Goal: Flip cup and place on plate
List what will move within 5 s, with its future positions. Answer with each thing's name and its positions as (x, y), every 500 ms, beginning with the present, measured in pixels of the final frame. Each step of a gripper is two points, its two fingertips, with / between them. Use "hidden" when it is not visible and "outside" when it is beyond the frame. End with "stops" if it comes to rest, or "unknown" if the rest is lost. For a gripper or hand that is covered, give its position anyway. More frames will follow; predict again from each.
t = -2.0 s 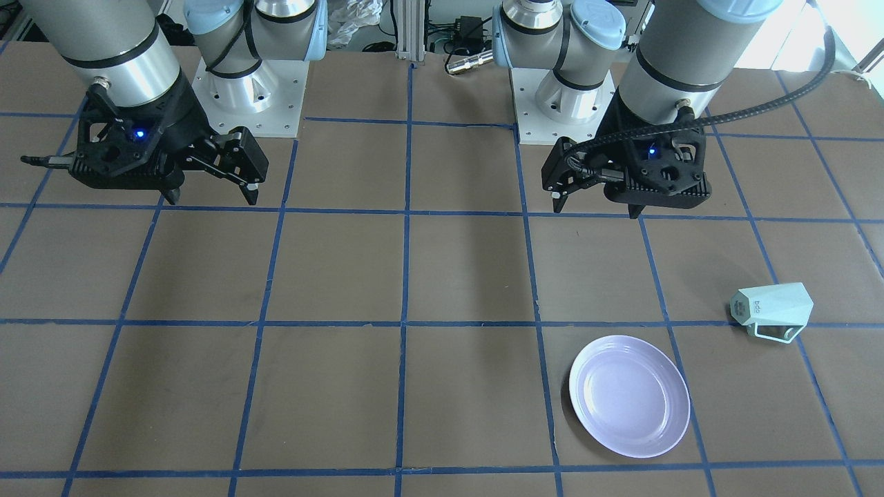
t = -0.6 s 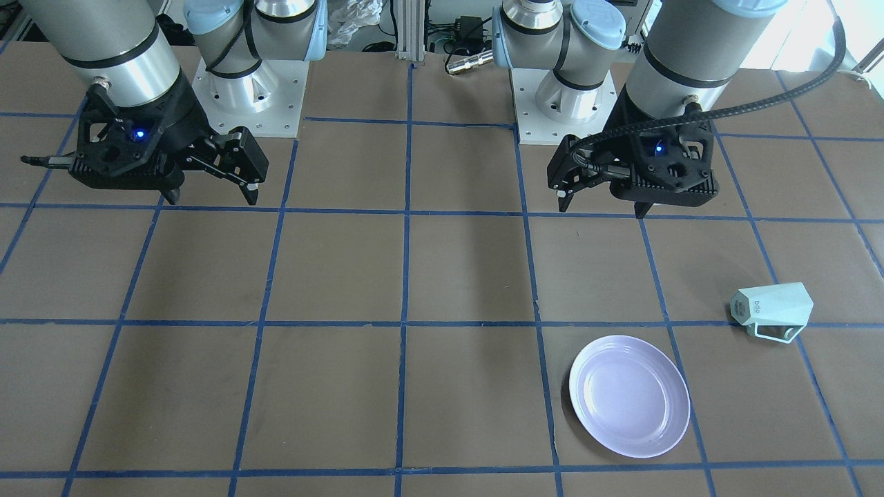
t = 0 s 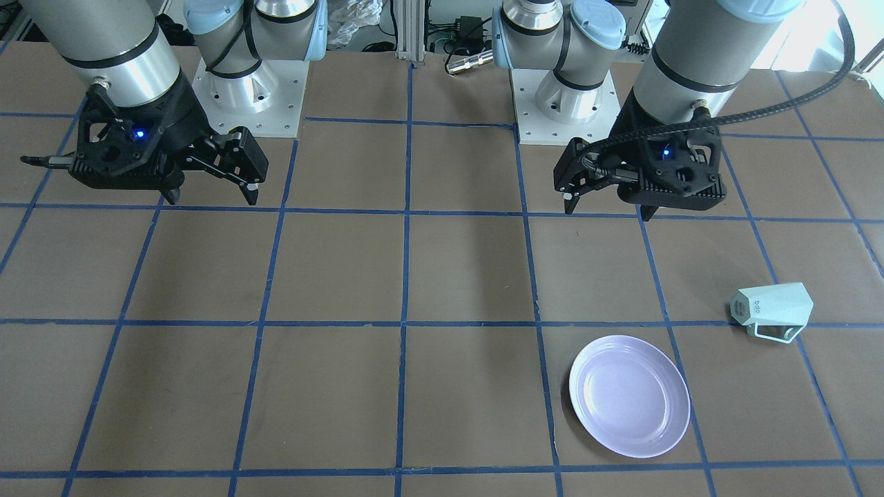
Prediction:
robot's left gripper: (638, 217)/(569, 210) (647, 217)/(577, 211) (651, 216)/(581, 210) (706, 219)/(639, 217) (776, 225)/(715, 220) (826, 235)/(774, 226) (839, 249)/(798, 237) (841, 275)/(809, 264) (821, 295)/(800, 285) (806, 301)/(796, 289) (783, 300)/(779, 286)

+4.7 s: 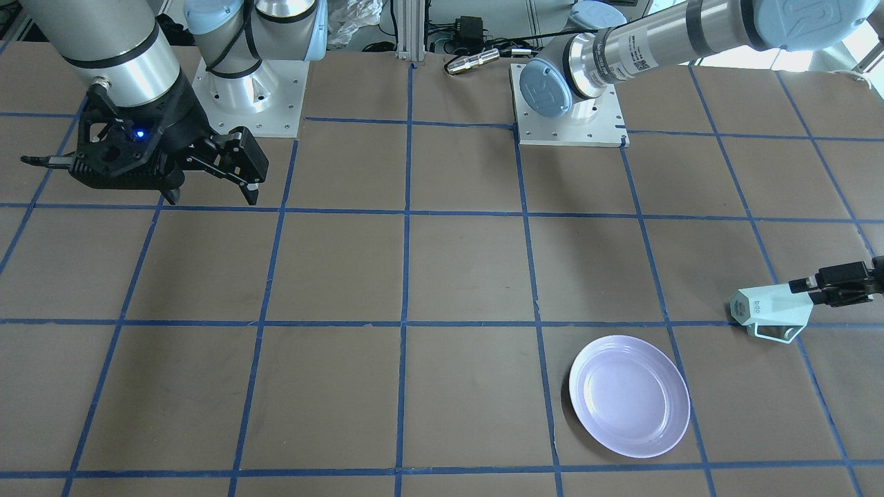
mint green faceted cup: (772, 308) (779, 303) (786, 298) (791, 294) (775, 295) (746, 320) (716, 346) (687, 373) (670, 371) (653, 370) (642, 369)
robot's left gripper: (797, 301)/(790, 288) (778, 299)/(775, 288) (774, 292)/(773, 289) (788, 282)/(788, 280) (771, 280)/(770, 277) (714, 276)/(711, 274) (681, 300)/(676, 299) (665, 345)/(659, 343) (637, 364)/(632, 361) (628, 366)/(623, 364) (624, 366)/(616, 363)

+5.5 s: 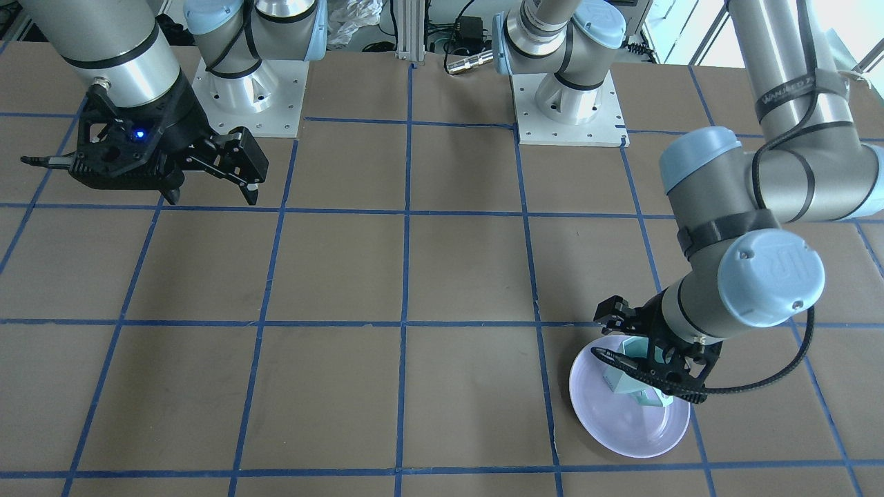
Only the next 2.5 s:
robot's left gripper: (660, 351)/(607, 330) (661, 283)/(598, 264) (630, 218)/(564, 209) (619, 179)/(554, 173) stops

